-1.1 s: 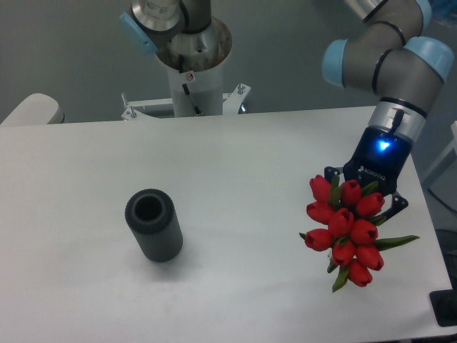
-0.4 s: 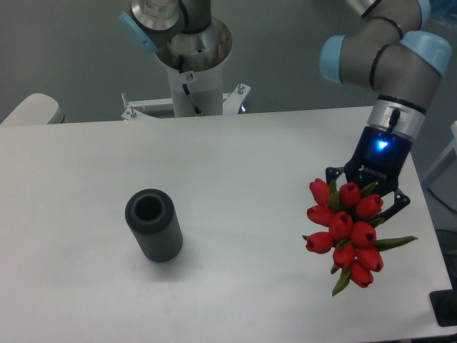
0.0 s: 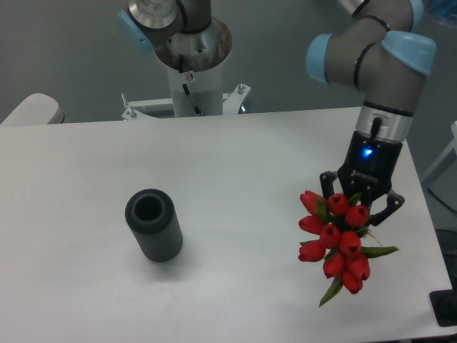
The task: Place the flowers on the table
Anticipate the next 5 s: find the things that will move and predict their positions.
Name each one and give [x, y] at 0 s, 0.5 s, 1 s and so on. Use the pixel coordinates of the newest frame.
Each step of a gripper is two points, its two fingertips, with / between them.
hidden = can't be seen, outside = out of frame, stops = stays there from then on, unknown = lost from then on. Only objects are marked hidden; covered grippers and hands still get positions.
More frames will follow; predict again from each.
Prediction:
red tulip bouquet: [339, 239] [323, 247] [311, 227] [291, 209] [284, 207] [280, 207] [275, 207] stops
gripper: [354, 241]/[337, 233] [344, 241]/[329, 234] [332, 224]/[321, 215] [310, 207]/[301, 198] [301, 204]/[292, 195] [298, 204]/[287, 192] [310, 222]/[284, 195] [347, 241]/[315, 214] [390, 248]/[349, 217] [434, 228]/[395, 197] [436, 226]/[397, 195]

